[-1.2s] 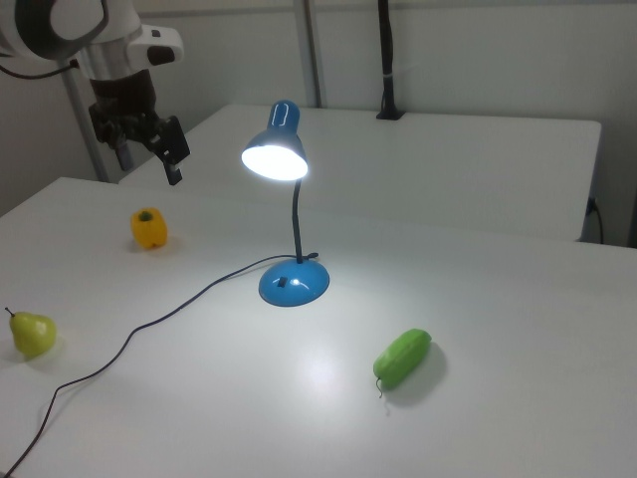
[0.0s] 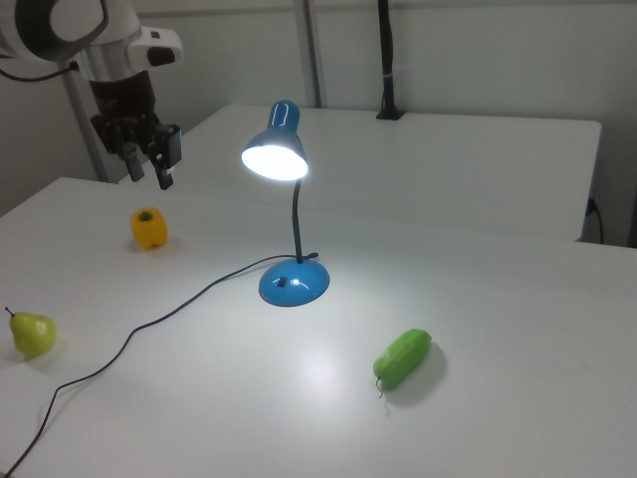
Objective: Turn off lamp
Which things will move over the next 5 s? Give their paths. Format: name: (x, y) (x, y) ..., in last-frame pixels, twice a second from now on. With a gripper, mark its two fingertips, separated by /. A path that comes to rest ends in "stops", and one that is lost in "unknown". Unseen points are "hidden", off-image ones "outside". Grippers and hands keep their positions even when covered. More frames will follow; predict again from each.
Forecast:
gripper: (168, 186)/(142, 179) (155, 185)/(155, 185) (155, 188)/(154, 187) (154, 209)/(154, 208) (155, 240)/(155, 240) (177, 267)/(177, 266) (200, 272)/(199, 272) (228, 272)/(228, 272) (261, 264)/(261, 264) (276, 267)/(276, 267) (279, 271)/(278, 271)

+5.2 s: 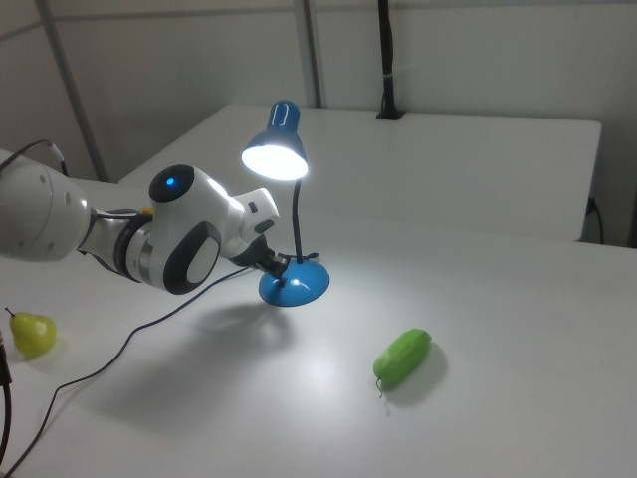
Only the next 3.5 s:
gripper: (280, 274)/(280, 274) (286, 279)/(286, 279) (287, 283)/(287, 283) (285, 287)/(285, 287) (253, 308)/(248, 307) (218, 285)/(178, 275) (182, 220)/(140, 206) (189, 186)/(145, 174)

